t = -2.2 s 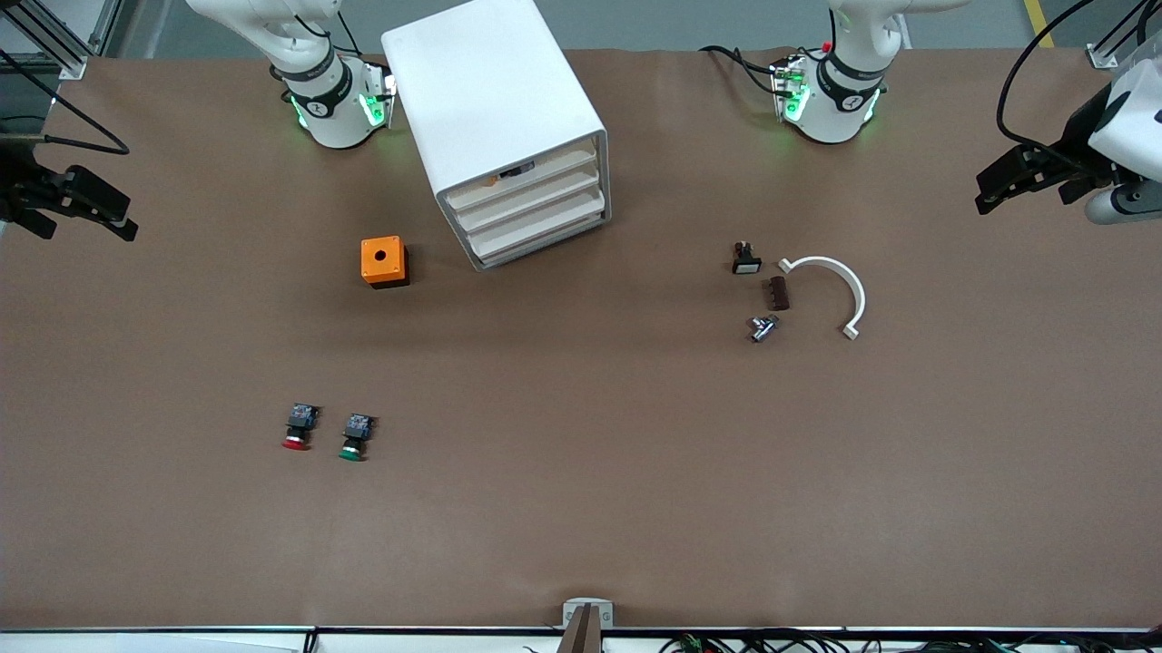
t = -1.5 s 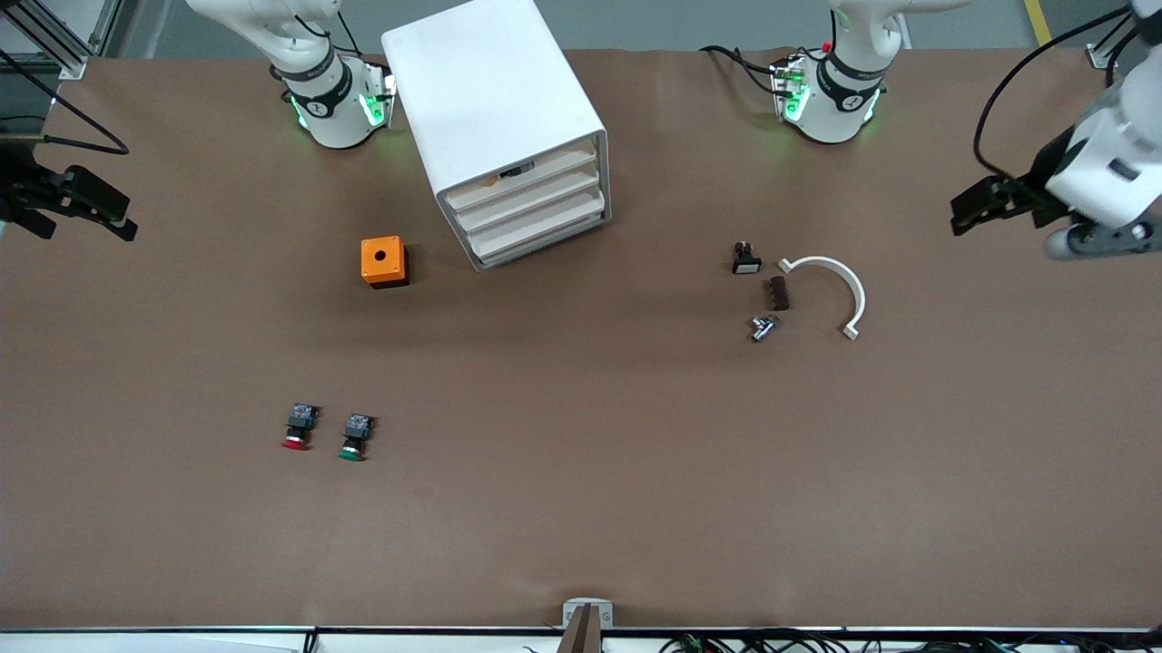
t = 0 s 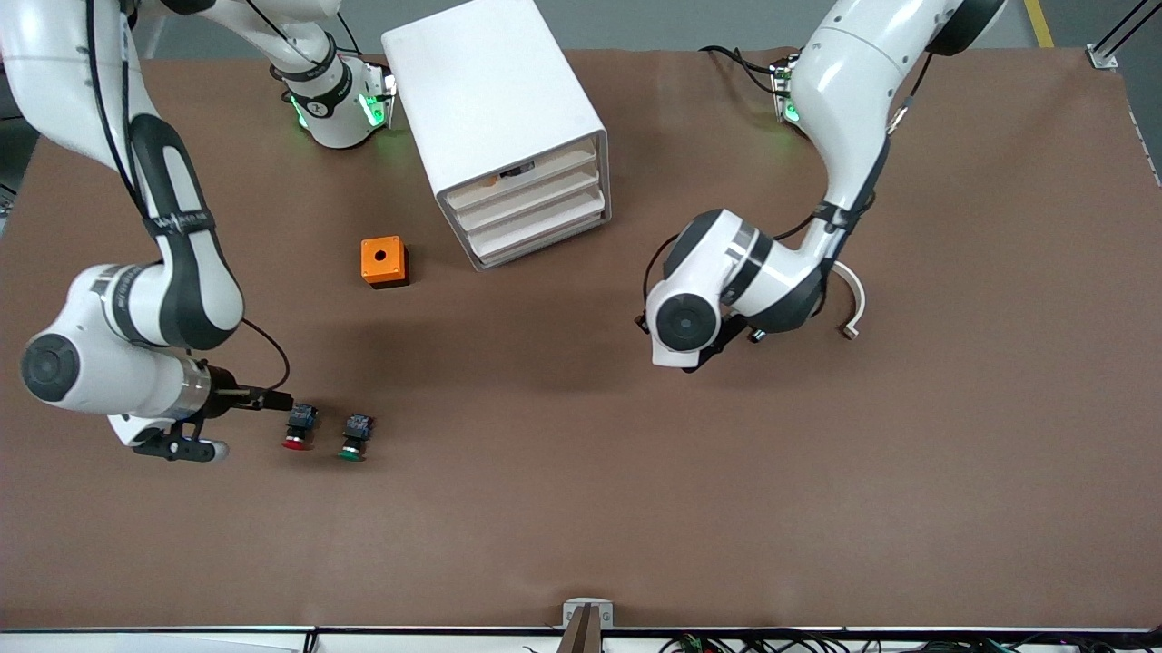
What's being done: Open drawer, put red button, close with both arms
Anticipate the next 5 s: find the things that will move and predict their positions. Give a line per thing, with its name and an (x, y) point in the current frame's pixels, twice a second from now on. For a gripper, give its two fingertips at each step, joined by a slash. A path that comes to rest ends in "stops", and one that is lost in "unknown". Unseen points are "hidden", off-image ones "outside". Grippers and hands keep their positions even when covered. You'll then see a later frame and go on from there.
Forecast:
red push button: (300, 426) (300, 426) (299, 427) (294, 435) (307, 429) (336, 401) (412, 355) (489, 313) (530, 295) (549, 286) (553, 284)
white drawer: (510, 156) (510, 156) (510, 156) (510, 156) (510, 156) (515, 168) (534, 210) (546, 238) stops
robot's left gripper: (651, 308)/(688, 274) (613, 284)/(630, 239) (581, 260)/(583, 215) (556, 234)/(548, 201) (539, 210)/(532, 188) (539, 209)/(537, 204) (570, 267)/(568, 261) (575, 287)/(573, 276) (621, 345)/(612, 303) (682, 372)/(679, 319) (726, 366)/(750, 315)
robot's right gripper: (240, 399)/(288, 404) (272, 409)/(315, 417) (288, 410)/(312, 414) (288, 416)/(307, 420) (301, 411)/(320, 417) (337, 376)/(356, 387) (414, 333)/(431, 349) (503, 287)/(516, 307) (543, 271)/(553, 292) (565, 267)/(573, 286) (555, 260)/(569, 295)

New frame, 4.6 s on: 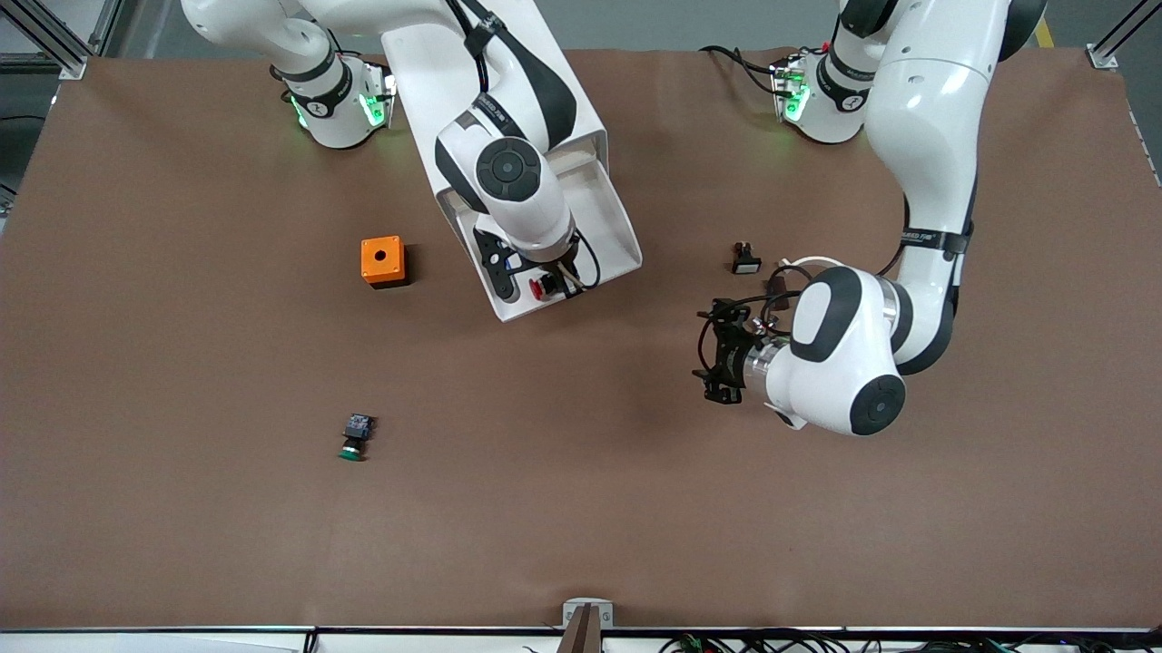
red push button: (552, 285) (553, 284) (554, 283) (554, 283) (554, 283) hidden hidden (516, 198) stops
white drawer: (546, 238) (546, 238) (546, 238) (546, 238) (543, 230) (529, 198) (515, 167) (510, 156) stops
robot's left gripper: (694, 370)/(698, 316) (728, 364)/(758, 316) (681, 343)/(728, 315) (603, 337)/(650, 316) (564, 311)/(608, 288) (532, 264)/(574, 241) (511, 229)/(551, 204) (529, 253)/(569, 225) (636, 353)/(676, 317) (733, 375)/(779, 340) (791, 360)/(844, 328)
robot's right gripper: (564, 265)/(573, 284) (542, 261)/(558, 304) (402, 303)/(427, 352) (255, 326)/(294, 360) (130, 308)/(182, 324) (79, 277)/(144, 286) (64, 274)/(132, 283) stops

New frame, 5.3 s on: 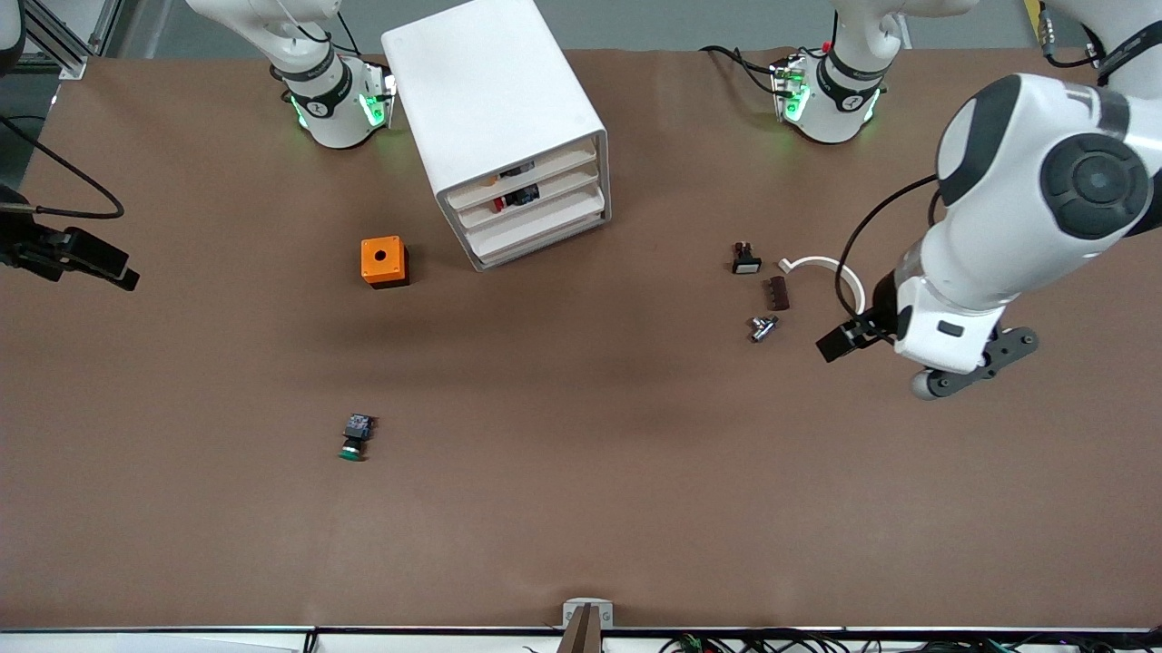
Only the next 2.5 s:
robot's left gripper: (827, 354)/(885, 325) (886, 324)/(951, 303) (926, 280)/(999, 267) (957, 249)/(1033, 239) (963, 222)/(1041, 213) (957, 197)/(1035, 188)

